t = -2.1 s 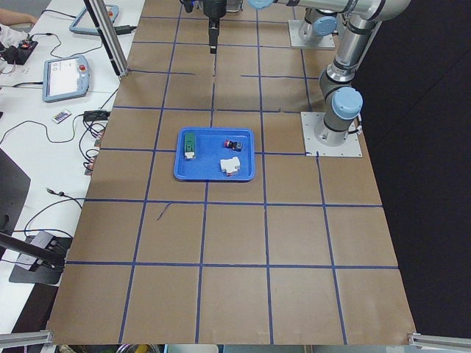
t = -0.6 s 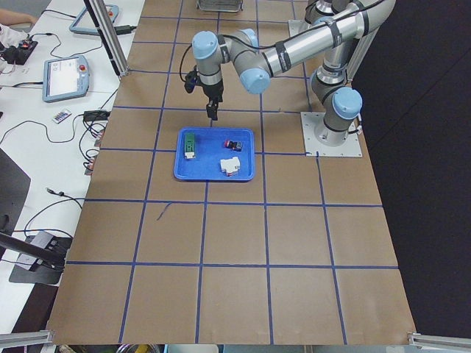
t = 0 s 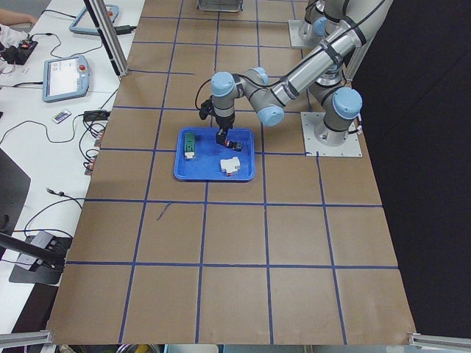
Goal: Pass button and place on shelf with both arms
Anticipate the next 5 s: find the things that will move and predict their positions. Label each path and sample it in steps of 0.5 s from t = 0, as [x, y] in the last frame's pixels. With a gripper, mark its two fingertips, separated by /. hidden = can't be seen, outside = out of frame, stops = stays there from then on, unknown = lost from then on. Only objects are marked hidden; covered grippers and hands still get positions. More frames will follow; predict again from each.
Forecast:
red and black push button: [233, 145] [233, 145] [233, 145] [233, 143] [230, 133] [228, 126] hidden hidden hidden hidden hidden
robot's left gripper: [223, 145]/[230, 129] [230, 151]/[237, 136] [232, 152]/[240, 137] [233, 152]/[240, 138] [234, 148]/[237, 141] [229, 124]/[232, 116] [229, 67]/[230, 57] [237, 10]/outside outside [243, 1]/outside [245, 1]/outside

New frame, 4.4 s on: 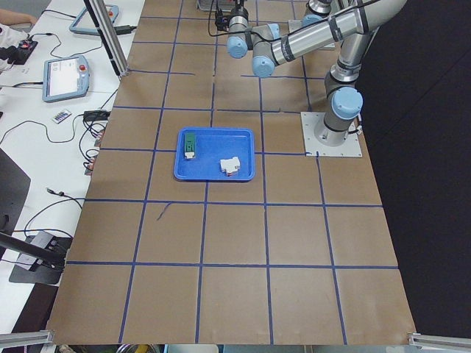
robot's right gripper: outside outside outside outside/[237, 4] outside/[234, 6] outside/[234, 5] outside/[235, 7] outside/[235, 7] outside/[236, 10] [239, 0]/[238, 9] [238, 3]/[238, 3]

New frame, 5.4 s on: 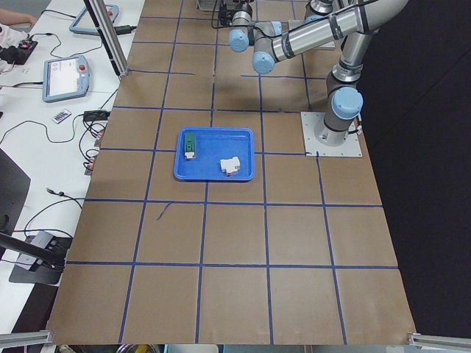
robot's left gripper: [246, 0]/outside [246, 0]/outside [246, 0]/outside [246, 0]/outside outside outside [246, 5]/outside [232, 18]/outside [212, 53]/[210, 32] [214, 60]/[214, 44] [224, 56]/[225, 42]
robot's right gripper: outside/[236, 0] outside/[234, 4] outside/[236, 3] outside outside outside outside outside outside outside outside

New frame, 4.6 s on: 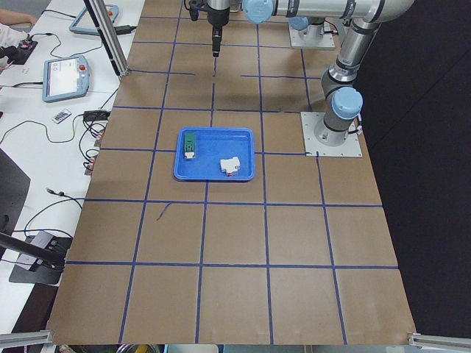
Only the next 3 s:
robot's left gripper: [216, 58]/[217, 43] [224, 57]/[226, 42] stops

